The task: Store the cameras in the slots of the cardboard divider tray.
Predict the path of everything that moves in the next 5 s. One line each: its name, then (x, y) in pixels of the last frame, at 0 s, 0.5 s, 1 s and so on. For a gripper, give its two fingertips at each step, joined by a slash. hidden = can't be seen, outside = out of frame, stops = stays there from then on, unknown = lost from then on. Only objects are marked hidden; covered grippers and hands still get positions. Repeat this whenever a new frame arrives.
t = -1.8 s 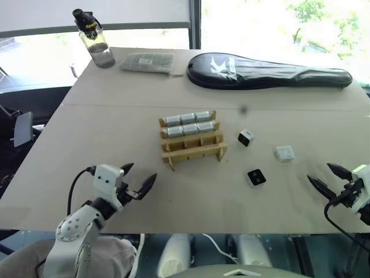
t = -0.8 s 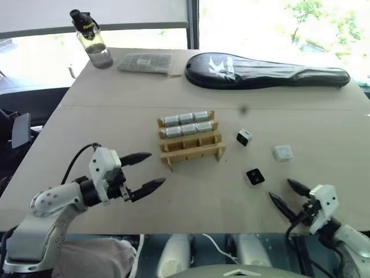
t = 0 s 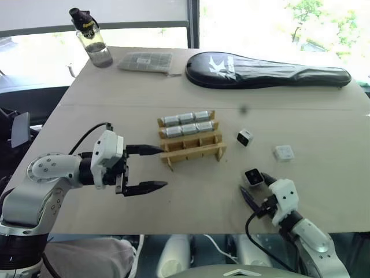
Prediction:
small silver cube camera: (254, 177) (252, 175) (216, 165) (200, 158) (194, 154) (192, 151) (189, 148) (178, 142) (175, 138) (177, 142) (177, 145)
left gripper: (164, 151)/(168, 184) (167, 151)/(170, 183) (184, 142)/(186, 172) (191, 142)/(193, 169) (193, 143)/(194, 163) (194, 144)/(195, 156) (192, 141)/(194, 152) (181, 136)/(184, 146) (178, 132)/(182, 141) (178, 137)/(184, 146) (178, 138)/(181, 153)
right gripper: (261, 173)/(240, 186) (257, 170)/(243, 181) (216, 158)/(214, 173) (198, 150)/(200, 166) (193, 147)/(194, 162) (191, 144)/(193, 161) (219, 141)/(213, 167) (263, 151)/(252, 176) (274, 156)/(266, 182) (276, 156)/(268, 182) (275, 154)/(267, 180)

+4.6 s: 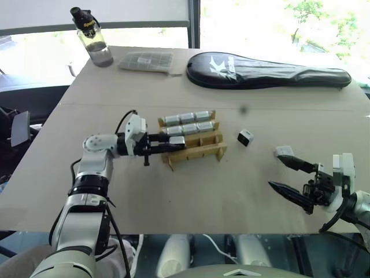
small silver cube camera: (284, 153) (284, 153) (284, 153) (284, 153) (286, 153) (287, 153) (284, 147) (280, 140) (220, 140) (199, 140) (196, 140)
left gripper: (179, 138)/(184, 147) (177, 138)/(180, 155) (165, 136)/(167, 161) (159, 138)/(160, 166) (157, 140)/(158, 169) (156, 139)/(157, 168) (159, 137)/(160, 165) (162, 134)/(164, 161) (187, 127)/(188, 151) (193, 126)/(194, 144) (193, 130)/(195, 141)
right gripper: (276, 156)/(268, 182) (275, 153)/(267, 179) (290, 149)/(270, 160) (295, 148)/(273, 152) (293, 149)/(277, 152) (296, 150)/(274, 153) (292, 143)/(273, 150) (287, 133)/(272, 145) (220, 133)/(218, 149) (197, 133)/(199, 151) (193, 129)/(195, 152)

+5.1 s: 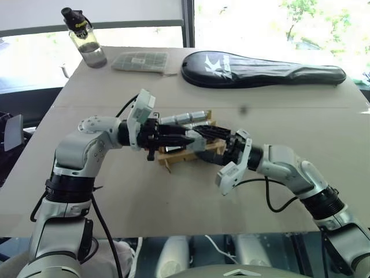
small silver cube camera: (195, 141) (190, 129) (187, 133) (193, 135) (195, 140) (194, 141) (193, 142) stops
small silver cube camera: (242, 137) (243, 137) (245, 137) (246, 138) (246, 138) (246, 138) (245, 137) (242, 137) (237, 136) (222, 134) (208, 132)
left gripper: (193, 131)/(195, 140) (187, 120)/(190, 131) (182, 126)/(187, 135) (189, 127)/(193, 137) (190, 133)/(195, 142) (192, 133)/(195, 153) (192, 125)/(194, 152) (162, 130)/(167, 160) (145, 135)/(154, 165) (141, 135)/(149, 166) (137, 135)/(144, 167)
right gripper: (193, 128)/(194, 153) (237, 125)/(221, 154) (265, 141)/(250, 163) (267, 144)/(253, 164) (267, 145)/(252, 166) (268, 145)/(252, 167) (270, 146)/(254, 166) (261, 136)/(243, 150) (248, 129)/(230, 139) (228, 128)/(216, 138) (208, 126)/(202, 137)

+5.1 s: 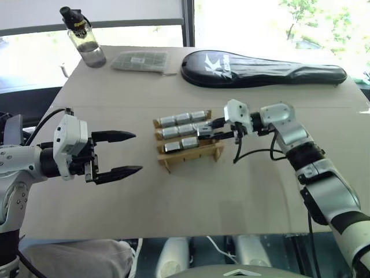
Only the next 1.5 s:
small silver cube camera: (205, 132) (207, 139) (204, 140) (203, 141)
left gripper: (136, 136)/(143, 167) (128, 138)/(136, 171) (132, 136)/(141, 170) (139, 133)/(146, 167)
right gripper: (204, 126)/(199, 137) (207, 131)/(203, 144) (205, 128)/(206, 146) (205, 123)/(212, 148)

